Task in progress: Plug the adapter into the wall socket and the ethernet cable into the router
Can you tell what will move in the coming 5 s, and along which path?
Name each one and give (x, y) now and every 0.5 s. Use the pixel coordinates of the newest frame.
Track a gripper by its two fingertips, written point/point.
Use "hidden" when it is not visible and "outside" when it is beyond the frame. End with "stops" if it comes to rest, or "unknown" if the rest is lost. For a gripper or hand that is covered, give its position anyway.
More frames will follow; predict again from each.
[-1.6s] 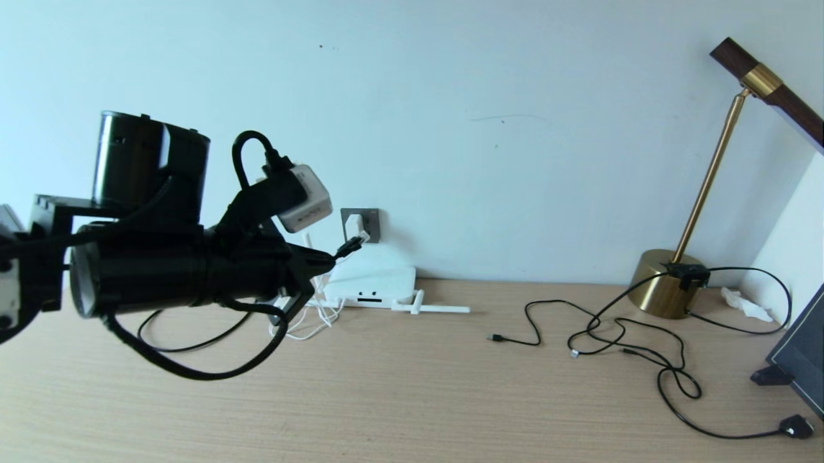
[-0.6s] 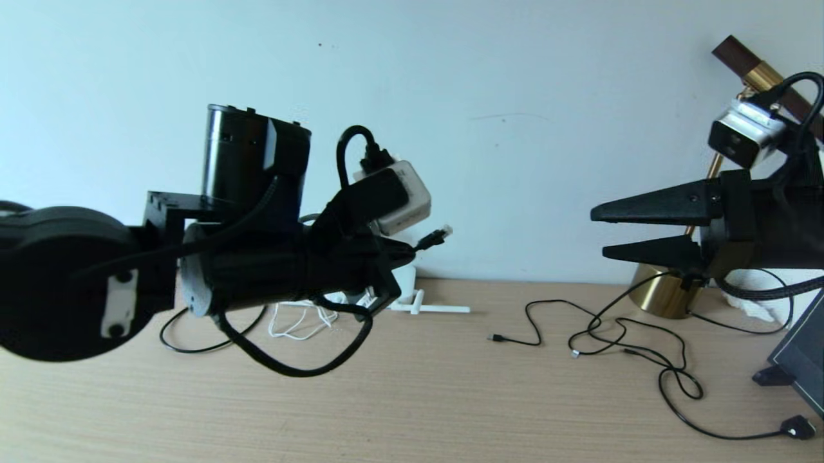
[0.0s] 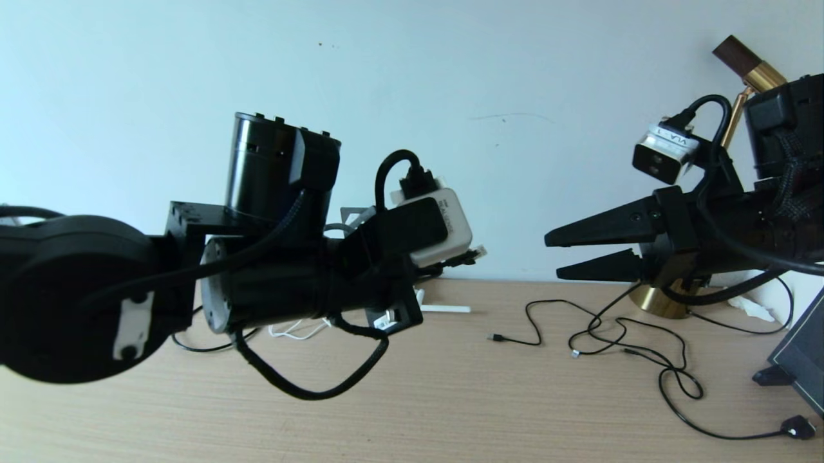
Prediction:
black ethernet cable: (278, 307) (291, 304) (304, 301) (309, 302) (309, 300) (310, 301) (310, 299) (312, 293) (313, 286) (314, 280) (315, 274)
robot's left gripper: (429, 264)/(430, 267) (470, 272)/(471, 275) (490, 282)/(491, 284) (495, 287)/(496, 290) (498, 282)/(499, 284) (497, 281)/(498, 284) (490, 258)/(509, 307) (454, 239)/(475, 325) (460, 177)/(485, 273) (476, 182)/(502, 275) (484, 171)/(517, 267)
robot's right gripper: (551, 229)/(563, 265) (541, 248)/(553, 276) (534, 248)/(547, 276) (534, 253)/(545, 275) (539, 270)/(540, 273) (540, 274)/(542, 276) (541, 266)/(542, 270) (548, 227)/(549, 236) (529, 238)/(530, 248) (525, 219)/(526, 228) (520, 200)/(521, 210)

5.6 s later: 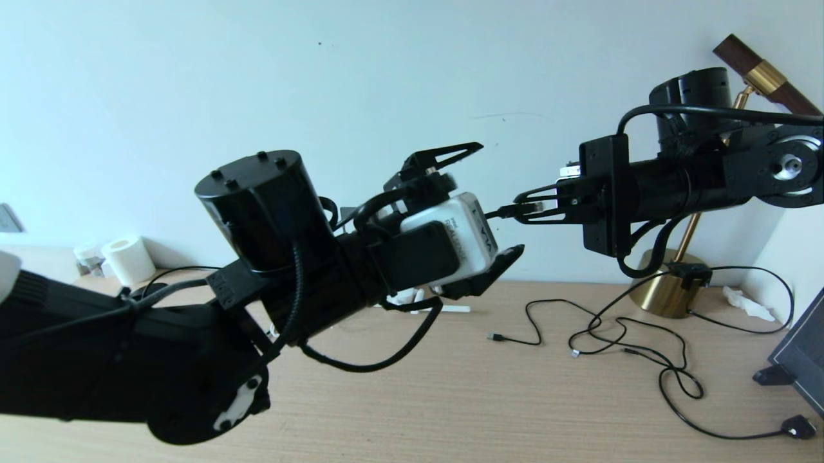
black ethernet cable: (315, 273) (314, 273) (313, 277) (311, 279) (310, 282) (309, 283) (308, 284) (308, 284) (308, 284) (306, 284) (297, 292)
robot's left gripper: (470, 154)/(508, 247) (469, 161)/(506, 254) (473, 178)/(506, 275) (465, 182)/(496, 280) (463, 183)/(494, 282) (462, 183)/(494, 282) (462, 185)/(493, 283) (466, 198)/(491, 276) (477, 240)/(479, 247) (476, 239)/(478, 246) (467, 244)/(469, 251)
robot's right gripper: (520, 197)/(521, 208) (516, 201)/(516, 211) (514, 207)/(515, 217) (509, 214)/(510, 225) (504, 220)/(506, 230) (502, 221)/(503, 232) (499, 225)/(500, 236) (499, 226)/(500, 236) (497, 228)/(498, 238) (495, 224)/(497, 244) (498, 192)/(506, 265)

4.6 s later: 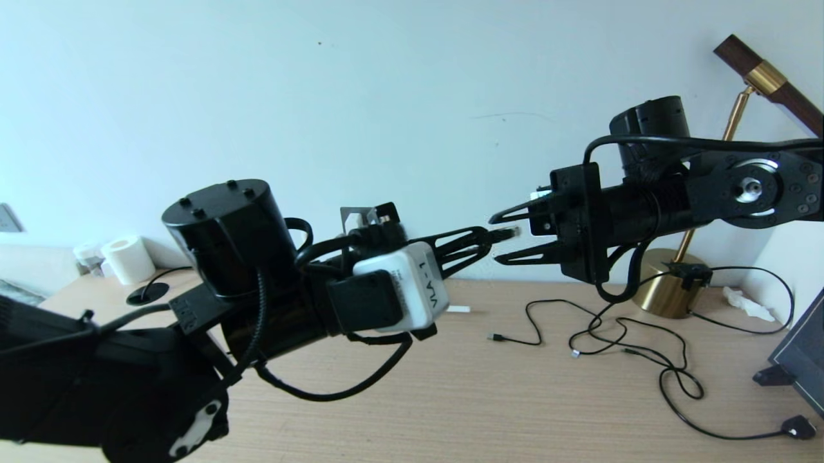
black ethernet cable: (305, 284) (295, 294) (269, 315) (246, 332) (224, 310) (232, 305) (235, 305) (237, 306) (244, 308) (252, 311) (255, 315)
robot's left gripper: (476, 238)/(478, 245) (459, 245)/(462, 252) (394, 234)/(399, 236) (339, 277)/(343, 278) (333, 283)/(337, 283) (333, 303)/(337, 303) (328, 321)/(332, 321) (331, 320)/(335, 320) (339, 323)/(343, 323) (348, 320)/(351, 320) (351, 315)/(354, 315)
robot's right gripper: (493, 217)/(498, 251) (508, 182)/(515, 262) (539, 223)/(565, 277) (698, 287)/(760, 303) outside outside outside stops

